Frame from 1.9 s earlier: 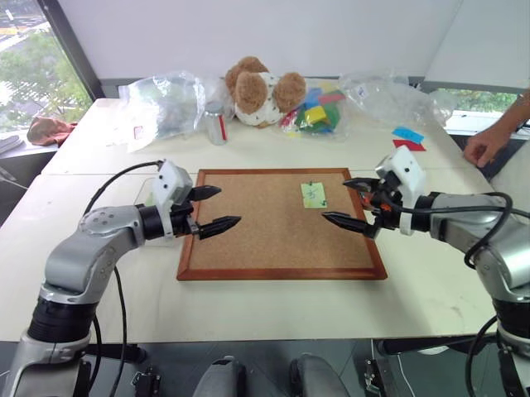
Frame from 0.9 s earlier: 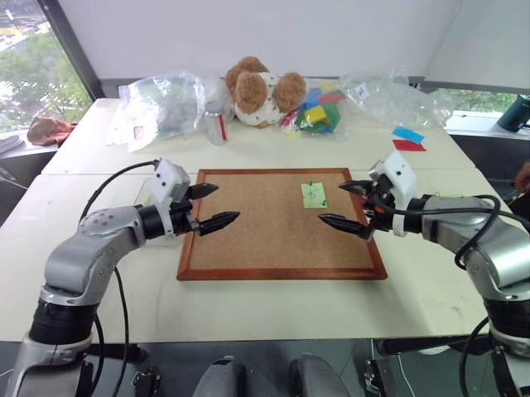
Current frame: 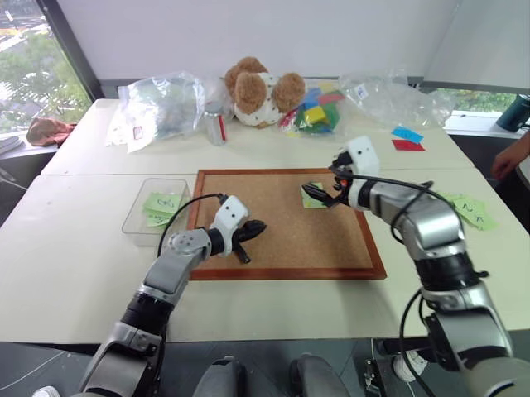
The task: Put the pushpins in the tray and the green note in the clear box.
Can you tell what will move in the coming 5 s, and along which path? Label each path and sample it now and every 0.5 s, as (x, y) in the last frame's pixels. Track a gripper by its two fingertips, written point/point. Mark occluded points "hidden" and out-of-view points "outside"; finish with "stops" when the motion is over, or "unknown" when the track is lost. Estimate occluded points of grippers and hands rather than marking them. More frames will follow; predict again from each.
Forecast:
dark green pushpin: (311, 184) (311, 184) (311, 184) (308, 184) (322, 162) (351, 159) (364, 187) (366, 195) hidden hidden hidden
right gripper: (328, 168)/(301, 186) (316, 175)/(296, 186) (316, 176)/(297, 184) (309, 180)/(304, 184) (322, 160)/(319, 162) (352, 157)/(349, 159) (365, 185)/(363, 187) (374, 192)/(359, 187) (335, 193)/(319, 199) (327, 198)/(311, 206) (324, 198)/(321, 201)

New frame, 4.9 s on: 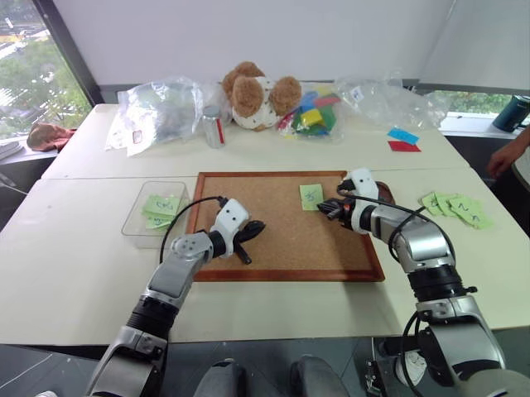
green paper note: (312, 197) (312, 197) (312, 197) (312, 197) (312, 197) (312, 197) (312, 197) (313, 197) (314, 190) (317, 180) (306, 177)
dark green pushpin: (320, 205) (337, 182) (359, 178) (374, 193) (370, 196) (370, 198) hidden hidden hidden hidden hidden
yellow pushpin: (306, 206) (306, 206) (306, 206) (306, 206) (306, 206) (306, 206) hidden hidden (308, 199) (313, 194) (303, 192)
left gripper: (263, 222)/(265, 225) (263, 222)/(265, 225) (263, 222)/(265, 225) (262, 222)/(265, 226) (262, 222)/(264, 226) (264, 222)/(266, 226) (264, 222)/(267, 226) (264, 222)/(266, 226) (264, 222)/(266, 226) (255, 212)/(272, 222) (280, 151)/(289, 152)
right gripper: (320, 203)/(317, 206) (338, 180)/(334, 183) (360, 176)/(356, 178) (378, 191)/(371, 190) (379, 182)/(360, 181) (355, 175)/(329, 184) (312, 194)/(296, 204) (310, 198)/(301, 204) (309, 195)/(307, 199) (315, 190)/(312, 194) (304, 189)/(301, 192)

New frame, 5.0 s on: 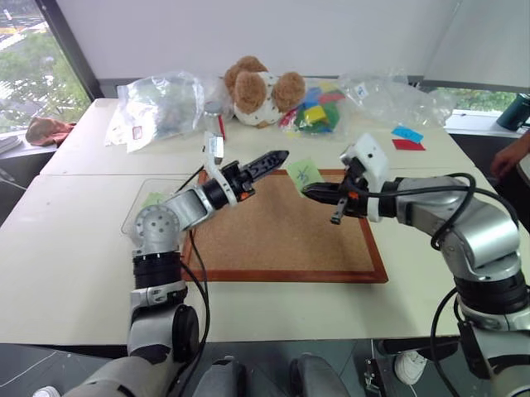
green paper note: (306, 177) (293, 183) (282, 172) (272, 189) (269, 189) (267, 189) (267, 189) (268, 189) (249, 171) (150, 156) (157, 195)
yellow pushpin: (303, 192) (289, 195) hidden (291, 180) (334, 187) (378, 194) (373, 195) (367, 199) (366, 199) hidden hidden
left gripper: (280, 151)/(289, 152) (294, 155)/(302, 157) (296, 174)/(302, 175) (284, 182)/(287, 184) (282, 180)/(284, 182) (279, 179)/(282, 180) (280, 179)/(283, 181) (281, 179)/(284, 181) (259, 161)/(262, 163) (158, 148)/(161, 150) (152, 178)/(156, 181)
right gripper: (304, 189)/(301, 192) (289, 191)/(287, 195) (283, 189)/(281, 193) (292, 177)/(290, 180) (336, 184)/(333, 187) (379, 190)/(377, 193) (376, 192)/(369, 189) (371, 195)/(360, 184) (354, 170)/(334, 192) (313, 177)/(305, 214) (303, 185)/(296, 224)

